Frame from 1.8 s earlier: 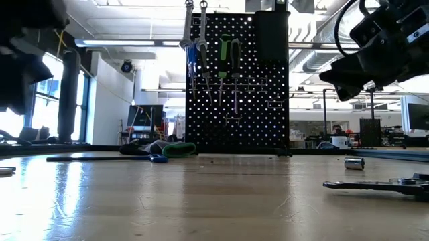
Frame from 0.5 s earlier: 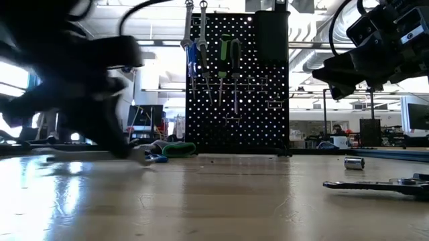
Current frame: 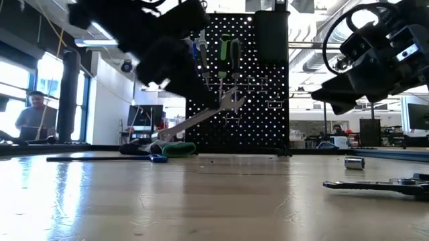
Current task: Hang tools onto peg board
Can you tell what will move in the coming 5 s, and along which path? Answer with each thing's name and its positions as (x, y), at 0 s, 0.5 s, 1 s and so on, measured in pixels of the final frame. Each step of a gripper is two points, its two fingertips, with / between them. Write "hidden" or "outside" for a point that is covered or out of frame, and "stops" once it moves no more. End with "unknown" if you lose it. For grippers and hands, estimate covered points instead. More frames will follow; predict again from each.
silver combination wrench: (202, 116) (283, 129) (274, 168) (273, 169) (263, 168) (253, 166) (251, 164) (248, 163) (244, 163) (239, 161) (235, 158)
robot's left gripper: (217, 105)/(217, 105) (258, 52)/(258, 52) (237, 91)/(237, 91) (247, 140)/(238, 146) (241, 172)/(234, 177) (238, 175)/(235, 177) (229, 179)/(228, 180) (238, 145)/(238, 145) (235, 160)/(232, 163) (235, 159)/(233, 162) (230, 160)/(229, 164)
robot's right gripper: (320, 86)/(311, 94) (284, 80)/(277, 88) (281, 133)/(274, 138) (284, 149)/(277, 151) (290, 187)/(284, 184) (273, 178)/(271, 175) (267, 149)/(267, 148) (281, 112)/(280, 112) (284, 112)/(283, 112) (278, 161)/(278, 160) (276, 178)/(275, 177)

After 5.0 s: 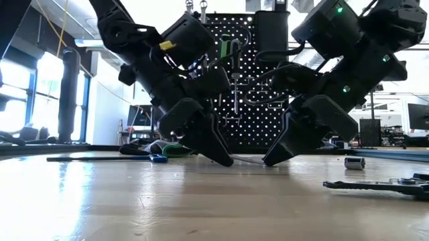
silver combination wrench: (235, 158) (227, 157) (225, 157) hidden hidden hidden hidden hidden (216, 1) (218, 2) (220, 5)
robot's left gripper: (230, 160)/(229, 164) (210, 171)/(209, 171) (214, 165)/(213, 166) (226, 99)/(226, 99) (233, 4)/(234, 4) outside outside outside outside outside outside
robot's right gripper: (276, 178)/(275, 177) (272, 176)/(271, 175) (280, 149)/(280, 148) (290, 63)/(291, 66) outside outside outside outside outside outside outside

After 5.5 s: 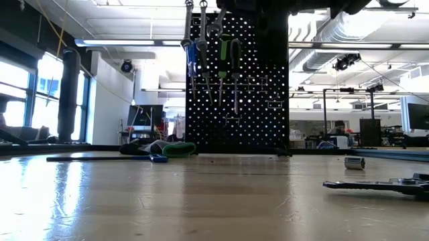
silver combination wrench: (223, 9) (223, 9) (217, 4) (215, 3) (218, 4) (217, 4) (209, 3) (202, 11) (201, 17) (202, 20) (204, 24)
robot's left gripper: outside outside (218, 11)/(220, 7) (229, 4)/(229, 2) (229, 10)/(229, 10) (231, 7)/(231, 7) (218, 6)/(218, 6) (210, 21)/(210, 20) (206, 27)/(206, 26) (208, 37)/(208, 35) (208, 42)/(210, 34)
robot's right gripper: (217, 3)/(217, 4) outside outside outside outside outside outside outside outside outside outside

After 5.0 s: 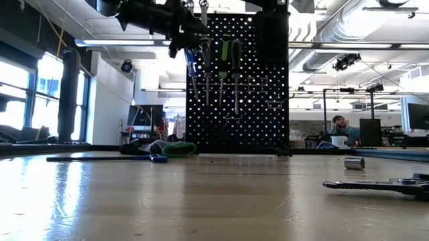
chrome socket: (354, 163) (354, 163) (354, 163) (354, 163) (353, 163) (347, 162) (342, 162) (340, 162) (339, 163) (337, 162) (334, 161)
robot's left gripper: (208, 42)/(210, 34) (195, 52)/(198, 41) (177, 57)/(178, 45) (174, 83)/(170, 72) (174, 114)/(173, 105) (184, 129)/(183, 121) (184, 132)/(183, 125) (186, 128)/(185, 120) stops
robot's right gripper: outside outside/(231, 0) (265, 29)/(260, 39) (336, 93)/(323, 97) (356, 162)/(337, 157) (357, 165)/(342, 161) (354, 177)/(344, 175) (348, 168)/(343, 167) (338, 159)/(337, 159) (338, 158)/(337, 157) (319, 127)/(319, 127)

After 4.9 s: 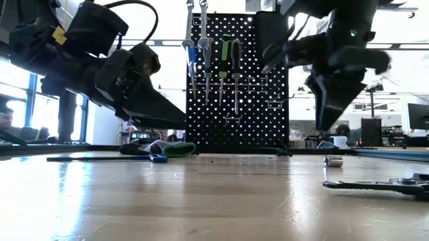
chrome socket: (333, 161) (335, 162) (342, 162) (341, 162) (341, 161) (328, 134) (301, 74) hidden hidden hidden hidden
robot's right gripper: (323, 129)/(319, 129) (347, 134)/(356, 139) (332, 169)/(349, 173) (335, 176)/(340, 176) (337, 172)/(341, 172) (320, 138)/(324, 139) (293, 76)/(296, 78) (272, 3)/(275, 6) outside outside outside

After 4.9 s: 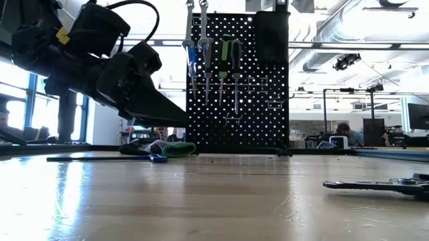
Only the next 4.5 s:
robot's left gripper: (189, 124)/(187, 118) (188, 125)/(187, 119) (189, 125)/(187, 120) (189, 125)/(187, 119) (189, 126)/(187, 119) (189, 126)/(187, 119) (188, 127)/(188, 120) (184, 134)/(185, 128) stops
robot's right gripper: outside (265, 2)/(266, 5) (264, 0)/(266, 4) outside/(266, 5) outside/(269, 3) outside outside outside (355, 48)/(337, 67) outside/(395, 114)

